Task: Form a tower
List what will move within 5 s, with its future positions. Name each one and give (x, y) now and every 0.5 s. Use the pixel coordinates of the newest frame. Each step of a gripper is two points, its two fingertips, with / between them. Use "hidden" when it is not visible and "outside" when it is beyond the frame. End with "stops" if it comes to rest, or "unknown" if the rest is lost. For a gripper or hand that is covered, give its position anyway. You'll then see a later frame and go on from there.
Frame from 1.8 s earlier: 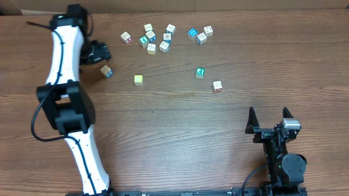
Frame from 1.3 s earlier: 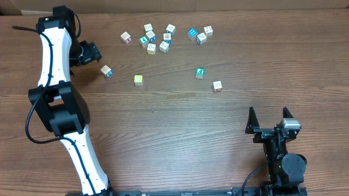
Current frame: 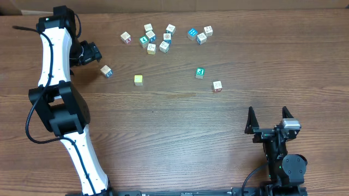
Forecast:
robot's right gripper: (251, 108)/(281, 107) (252, 109)/(282, 105) (271, 70)/(308, 66) (262, 3)/(299, 5) (245, 31)/(264, 34) (221, 64)/(238, 66) (209, 82)/(228, 80) (213, 84)/(229, 83) (214, 83)/(227, 83) stops

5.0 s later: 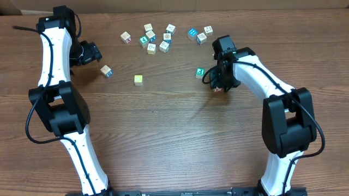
robot's right gripper: (214, 85)/(225, 84) (217, 86)/(222, 85) (193, 57)/(198, 57) (136, 60)/(141, 59) (135, 72)/(140, 71) (133, 72)/(138, 71) (137, 75)/(142, 74) (137, 75)/(143, 75) (137, 76)/(143, 76) (135, 77)/(145, 76) (133, 78)/(147, 76)

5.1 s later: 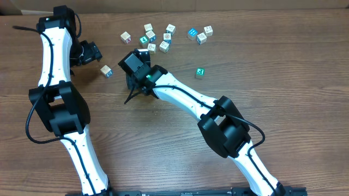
robot's left gripper: (75, 74)/(97, 62) (75, 74)/(97, 62) (75, 74)/(97, 62) (75, 74)/(97, 62) (75, 74)/(97, 62) (75, 74)/(97, 62) (79, 75)/(101, 62) (92, 67)/(111, 54) (87, 57)/(109, 43) (99, 59)/(122, 48) (101, 61)/(125, 51)
robot's right gripper: (133, 78)/(149, 76) (162, 66)/(180, 65) (206, 61)/(230, 67) (208, 58)/(232, 65) stops

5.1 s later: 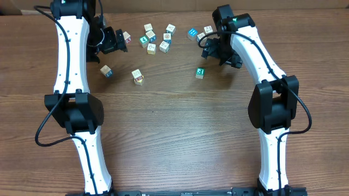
robot's left gripper: (100, 61)/(125, 51) (100, 62)/(125, 52) (100, 62)/(125, 52) (102, 65)/(127, 55) (102, 65)/(126, 55) (111, 65)/(136, 57) (119, 69)/(144, 63) (126, 77)/(143, 72) (130, 76)/(145, 72) (130, 78)/(146, 74) (132, 79)/(145, 77)

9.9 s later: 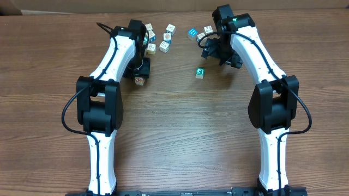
robot's left gripper: (134, 78)/(145, 78) (137, 79)/(142, 79) (136, 79)/(142, 79) (132, 79)/(146, 79) (126, 69)/(150, 69) (90, 61)/(114, 51) (67, 67)/(89, 53) stops

